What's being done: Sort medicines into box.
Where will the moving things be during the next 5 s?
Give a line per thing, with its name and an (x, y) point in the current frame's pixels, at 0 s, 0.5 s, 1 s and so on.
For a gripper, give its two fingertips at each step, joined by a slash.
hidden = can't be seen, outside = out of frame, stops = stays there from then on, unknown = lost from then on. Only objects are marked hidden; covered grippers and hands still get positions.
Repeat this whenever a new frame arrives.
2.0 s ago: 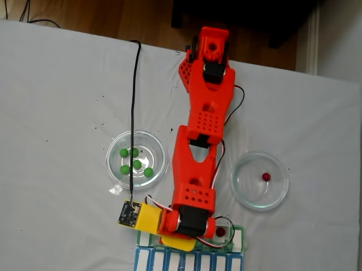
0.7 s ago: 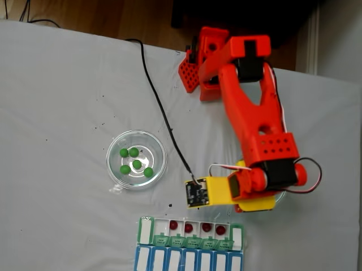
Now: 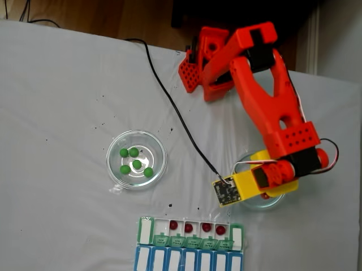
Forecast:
red and yellow robot gripper: (262, 194)/(259, 183) (267, 187)/(262, 177) (265, 184)/(261, 173) (262, 186)/(260, 172) (267, 186)/(264, 170) (268, 190)/(264, 171) (265, 191)/(262, 171) (263, 191)/(260, 171) (260, 189)/(258, 170) (260, 188)/(257, 168) (259, 186)/(257, 167)

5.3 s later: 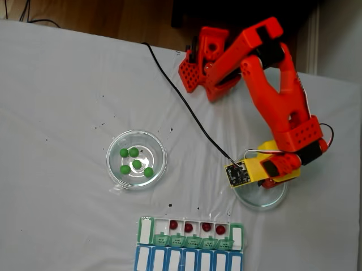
red and yellow robot gripper: (259, 185)/(257, 165) (258, 182)/(255, 164) (257, 181)/(253, 163) (261, 181)/(254, 164) (263, 180)/(254, 163) (263, 179)/(253, 162) (262, 177)/(252, 161) (261, 176)/(251, 160) stops

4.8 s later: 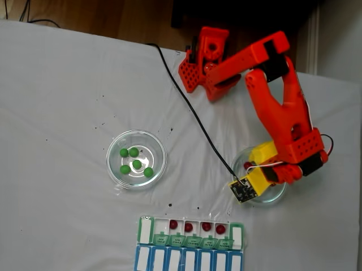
red round pill: (248, 166) (245, 166) (245, 165) (245, 165) (245, 166) (244, 167) stops
red and yellow robot gripper: (260, 176)/(249, 160) (258, 177)/(248, 160) (257, 176)/(249, 160) (257, 175)/(249, 159) (257, 175)/(248, 160) (255, 176)/(247, 161) (253, 176)/(245, 161) (251, 177)/(244, 162) (250, 177)/(243, 163) stops

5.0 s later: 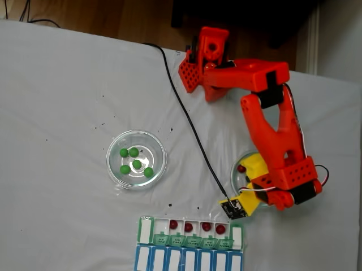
red round pill: (242, 168) (242, 169) (242, 168) (242, 168) (241, 169) (241, 171) (241, 171) (241, 171) (241, 171) (239, 175) (239, 178)
red and yellow robot gripper: (248, 177)/(240, 163) (249, 177)/(240, 163) (249, 177)/(240, 164) (249, 177)/(240, 164) (249, 177)/(240, 164) (248, 177)/(239, 164) (249, 177)/(240, 165) (252, 177)/(242, 165) (253, 180)/(242, 168) (251, 183)/(240, 171) (248, 184)/(238, 172)

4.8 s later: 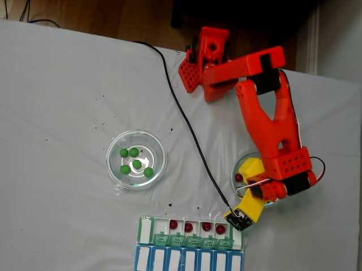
red round pill: (239, 178) (239, 179) (239, 181) (239, 182) hidden hidden hidden hidden hidden (242, 184) (249, 180)
red and yellow robot gripper: (249, 183)/(239, 171) (247, 185)/(237, 173) (246, 187)/(236, 175) (244, 189)/(235, 176) (244, 189)/(235, 178) (244, 189)/(235, 179) (243, 189)/(235, 180) (242, 188)/(235, 180) (242, 188)/(236, 180) (245, 188)/(239, 180) (246, 186)/(241, 177)

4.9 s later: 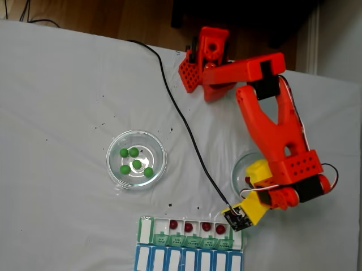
red and yellow robot gripper: (252, 184)/(247, 176) (223, 194)/(221, 185) (194, 203)/(195, 194) (167, 213)/(170, 203) (155, 222)/(157, 213) (155, 230)/(157, 221) (156, 234)/(159, 225) (158, 233)/(160, 224) (159, 233)/(162, 224) (159, 235)/(162, 224) (159, 239)/(162, 224)

